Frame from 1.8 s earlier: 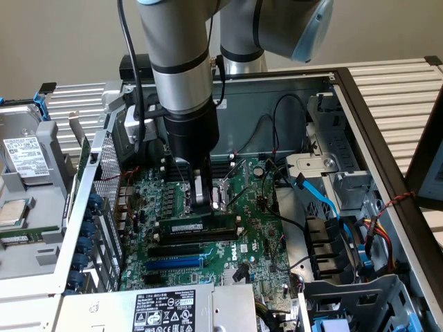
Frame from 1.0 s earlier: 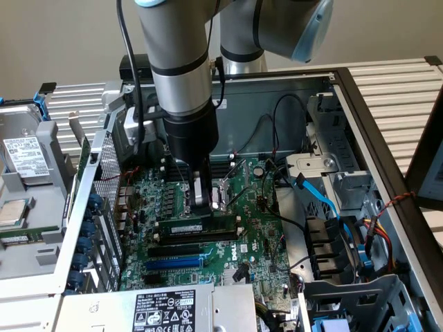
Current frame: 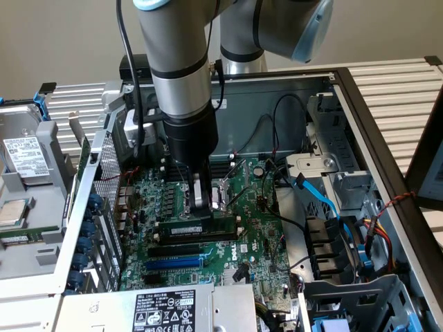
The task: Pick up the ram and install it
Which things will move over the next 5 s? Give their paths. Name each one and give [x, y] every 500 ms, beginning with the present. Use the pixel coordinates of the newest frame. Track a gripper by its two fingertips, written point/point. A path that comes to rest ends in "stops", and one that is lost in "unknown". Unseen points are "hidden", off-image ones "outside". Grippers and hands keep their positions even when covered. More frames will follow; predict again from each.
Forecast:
black robot gripper: [208, 231]/[208, 228] [208, 234]/[208, 231] [207, 234]/[207, 227] [207, 234]/[206, 223] [207, 233]/[206, 222] [205, 229]/[205, 220] [203, 225]/[203, 218] [200, 223]/[200, 219] [198, 222]/[198, 219] stops

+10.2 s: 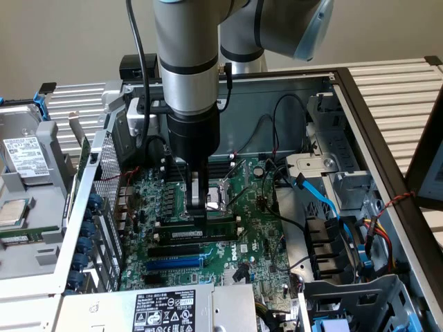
black robot gripper: [200, 228]/[200, 225] [200, 228]/[200, 225] [200, 228]/[200, 225] [200, 228]/[200, 225] [200, 228]/[200, 225] [200, 229]/[200, 226] [200, 229]/[200, 226] [200, 229]/[200, 226] [200, 228]/[200, 226] [200, 223]/[200, 220] [200, 218]/[200, 215]

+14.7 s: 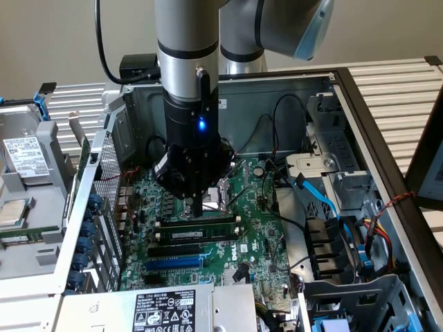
black robot gripper: [197, 216]/[199, 216] [198, 216]/[201, 216] [198, 216]/[201, 216] [198, 216]/[201, 216] [194, 217]/[197, 217] [185, 218]/[189, 218] [181, 220]/[184, 220] [179, 222]/[182, 222] [176, 224]/[180, 224] [174, 226]/[178, 226] [172, 228]/[176, 228]

